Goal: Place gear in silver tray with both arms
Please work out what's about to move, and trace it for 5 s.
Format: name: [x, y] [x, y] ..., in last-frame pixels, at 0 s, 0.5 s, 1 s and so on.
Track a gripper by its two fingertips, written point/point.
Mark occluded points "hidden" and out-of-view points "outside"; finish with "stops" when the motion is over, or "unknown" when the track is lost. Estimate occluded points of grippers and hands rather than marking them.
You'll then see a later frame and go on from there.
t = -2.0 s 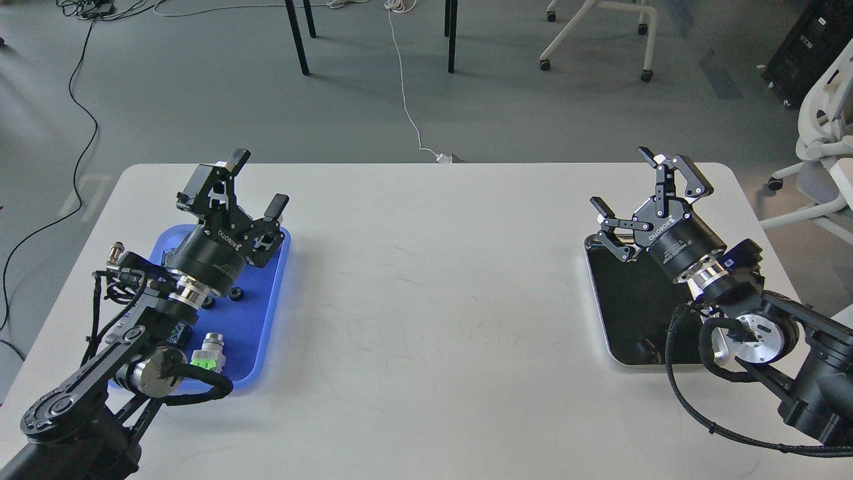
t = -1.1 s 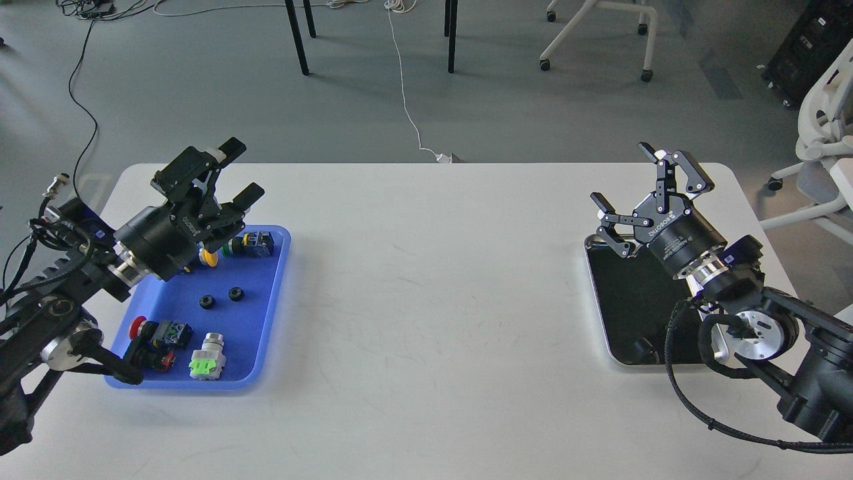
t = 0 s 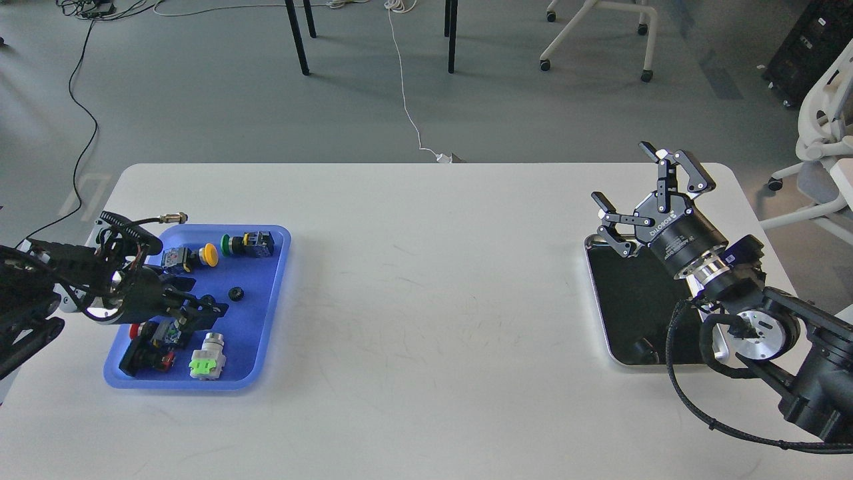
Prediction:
small black gear: [207, 301] [207, 301] [209, 301] [230, 273] [378, 229] [459, 299] [468, 324] [462, 332] [458, 331] [458, 331] hidden
robot's left gripper: [225, 308]/[195, 287] [217, 307]/[201, 296] [216, 304]/[207, 299] [220, 275]/[211, 269] [374, 218]/[368, 208] [466, 292]/[462, 281] [475, 323]/[471, 311] [472, 342]/[463, 315] [507, 310]/[479, 271] [357, 141]/[359, 180] [225, 136]/[260, 178]
robot's right gripper: [641, 145]/[597, 191] [642, 145]/[598, 190] [642, 144]/[598, 190] [646, 141]/[601, 187] [658, 146]/[613, 190] [677, 159]/[632, 202] [680, 161]/[635, 203] [679, 162]/[635, 204] [675, 160]/[630, 203] [640, 162]/[606, 209] [501, 215]/[524, 238]

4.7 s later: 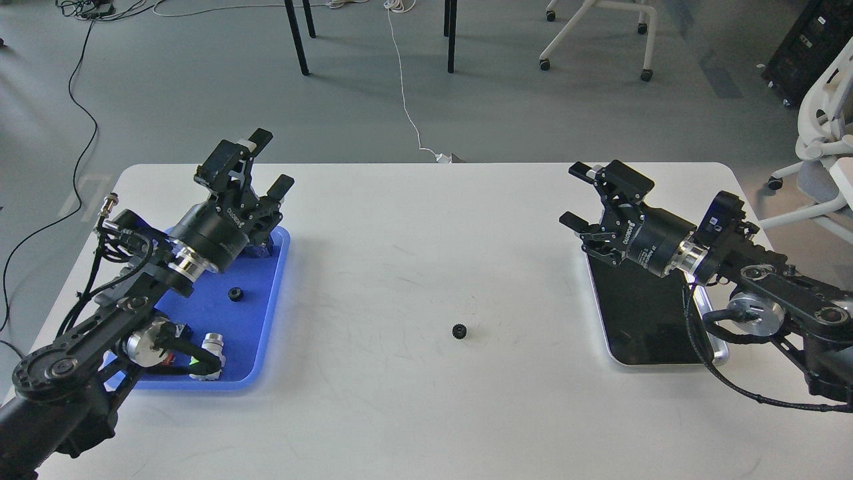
small black gear: [458, 331] hidden hidden hidden [458, 331] [458, 331] [460, 325] [562, 283] [645, 273] [644, 281] [645, 281]
robot's left gripper: [266, 134]/[289, 176] [211, 131]/[250, 174] [209, 135]/[250, 178] [209, 135]/[249, 178] [209, 136]/[249, 179] [209, 135]/[249, 178] [209, 135]/[249, 178] [212, 133]/[253, 176] [221, 134]/[261, 177] stops
robot's right gripper: [576, 169]/[565, 215] [470, 266]/[503, 249] [433, 331]/[453, 291] [445, 338]/[459, 304] [451, 348]/[462, 317] [454, 340]/[459, 327] [454, 328]/[457, 319] [582, 238]/[588, 230] [645, 280]/[652, 272] [634, 294]/[664, 261] [553, 216]/[587, 216]

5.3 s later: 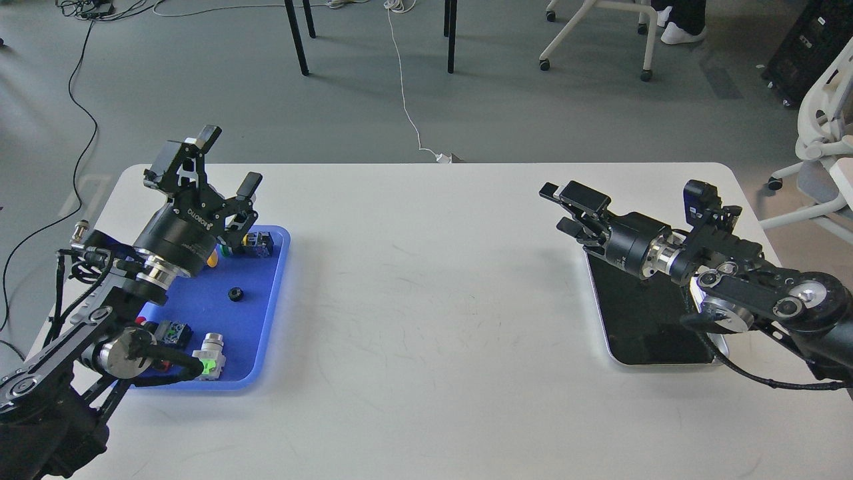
small black gear: [236, 293] [236, 293] [236, 293] [236, 293] [236, 293] [236, 293] [236, 293] [248, 277] [345, 242] [440, 303] [478, 328]
robot's left gripper: [209, 129]/[251, 172] [277, 230]/[253, 240] [245, 297]/[223, 276] [245, 299]/[223, 280] [249, 297]/[233, 283] [247, 297]/[233, 285] [238, 298]/[232, 293] [244, 279]/[240, 275] [370, 242]/[366, 235] [460, 312]/[457, 305] [488, 333]/[483, 323]
robot's right gripper: [542, 187]/[551, 225] [564, 177]/[545, 224] [566, 172]/[546, 220] [569, 170]/[549, 218] [569, 170]/[548, 217] [569, 170]/[548, 217] [570, 169]/[549, 217] [572, 165]/[550, 213] [600, 144]/[568, 191] [642, 149]/[605, 195] [651, 149]/[614, 195]

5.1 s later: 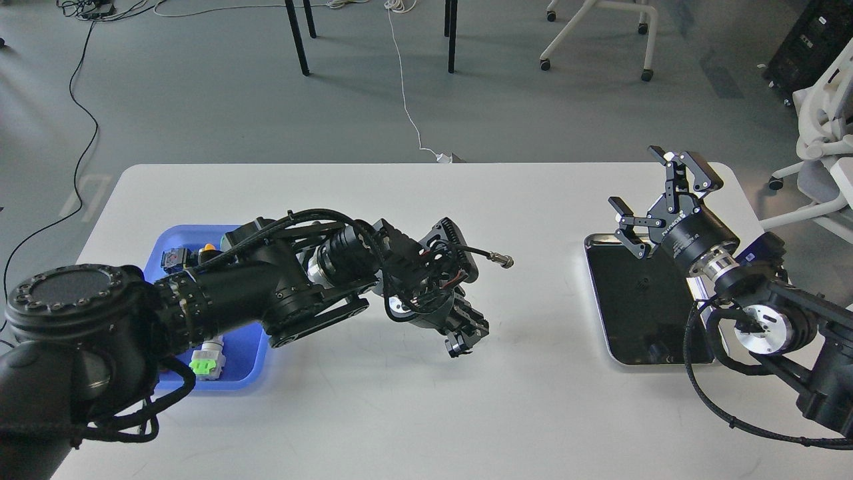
small black gear: [477, 328] [473, 329] [473, 329] [473, 329] hidden [473, 329] [473, 329] [473, 329] [477, 318] [517, 287] [643, 280]
robot's left gripper: [485, 334]/[479, 321] [479, 342]/[462, 301] [468, 202]/[438, 209] [275, 100]/[299, 146] [215, 92]/[257, 140] [220, 94]/[262, 142] [222, 95]/[263, 143] [222, 95]/[264, 143] [222, 95]/[264, 143] [225, 96]/[267, 144] [243, 101]/[284, 149]
robot's right gripper: [651, 149]/[614, 195] [650, 150]/[613, 196] [611, 151]/[592, 199] [510, 259]/[541, 257] [459, 332]/[481, 294] [461, 347]/[475, 316] [462, 342]/[473, 318] [466, 339]/[473, 323] [467, 336]/[471, 327] [512, 273]/[517, 265] [654, 292]/[661, 285]

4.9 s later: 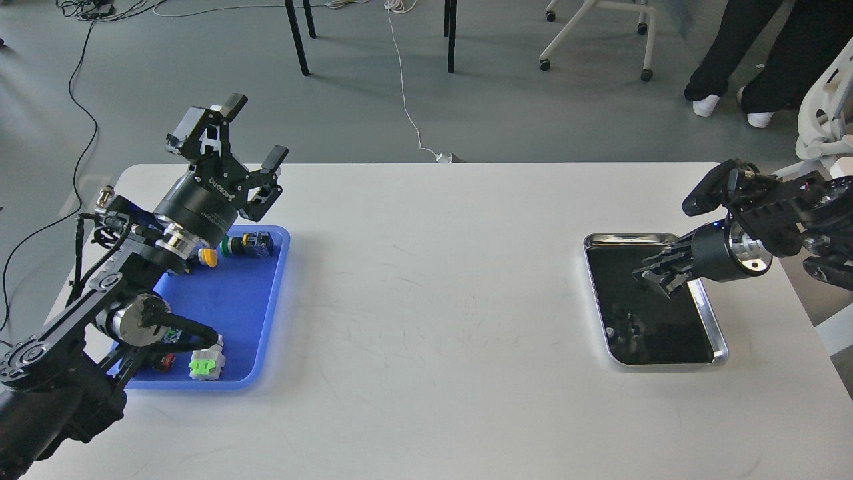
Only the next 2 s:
small black gear: [642, 273] [646, 312] hidden [646, 315] [646, 315]
robot's left gripper: [240, 100]/[281, 148] [244, 102]/[285, 149] [246, 106]/[286, 153] [273, 135]/[310, 180] [282, 140]/[319, 185]
robot's right gripper: [644, 280]/[650, 273] [641, 324]/[672, 294] [579, 213]/[613, 213] [623, 110]/[599, 160] [625, 125]/[595, 174]

